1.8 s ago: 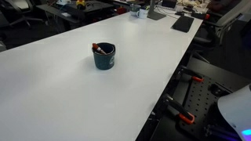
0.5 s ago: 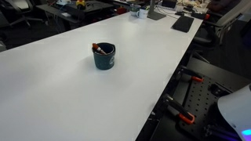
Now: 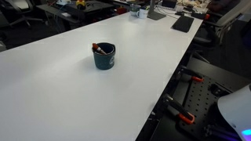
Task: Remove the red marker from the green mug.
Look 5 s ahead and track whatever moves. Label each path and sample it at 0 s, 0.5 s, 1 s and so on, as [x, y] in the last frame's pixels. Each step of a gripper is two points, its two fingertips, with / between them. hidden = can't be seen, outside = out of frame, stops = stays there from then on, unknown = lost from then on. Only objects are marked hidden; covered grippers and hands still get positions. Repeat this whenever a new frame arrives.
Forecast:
gripper: outside outside outside outside outside outside [95, 9]/[81, 7] [94, 11]/[81, 9] [88, 11]/[77, 11] [85, 22]/[75, 21] [88, 24]/[79, 24]

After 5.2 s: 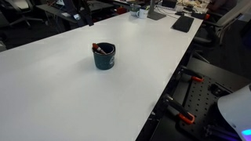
gripper: [91, 26]/[83, 27] [92, 27]/[85, 28] [90, 28]/[88, 29] [90, 30]/[89, 30] [91, 37]/[90, 38] [92, 41]/[91, 42] [93, 41]/[92, 43] [94, 42]/[92, 44] [95, 44]/[93, 45] [99, 49]/[98, 51] [100, 49]/[98, 51]

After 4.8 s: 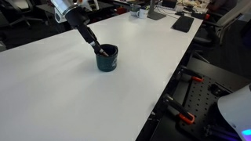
red marker: [104, 53] [104, 53] [104, 53] [104, 53] [104, 53] [105, 54] [107, 54] [107, 55] [103, 52] [98, 49] [97, 49]
gripper: [99, 49]/[98, 51] [98, 47]/[96, 49] [95, 39]/[94, 41] [98, 43]/[97, 45] [98, 45]/[98, 47] [100, 48]/[99, 48] [100, 48]/[99, 48] [100, 48]/[100, 48] [95, 45]/[95, 45] [89, 41]/[89, 41] [85, 34]/[85, 35]

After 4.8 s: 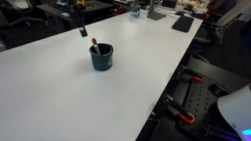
red marker: [97, 49] [98, 51] [100, 52] [100, 53] [101, 54] [100, 53] [96, 50] [92, 43] [90, 33] [91, 25] [103, 27]
gripper: [85, 36]/[85, 37] [89, 39]/[88, 40] [94, 43]/[94, 46] [95, 45]/[94, 47] [95, 47]/[95, 48] [95, 47]/[95, 47] [89, 42]/[89, 42] [85, 33]/[85, 34] [81, 23]/[81, 24] [84, 13]/[84, 14] [100, 15]/[99, 16]

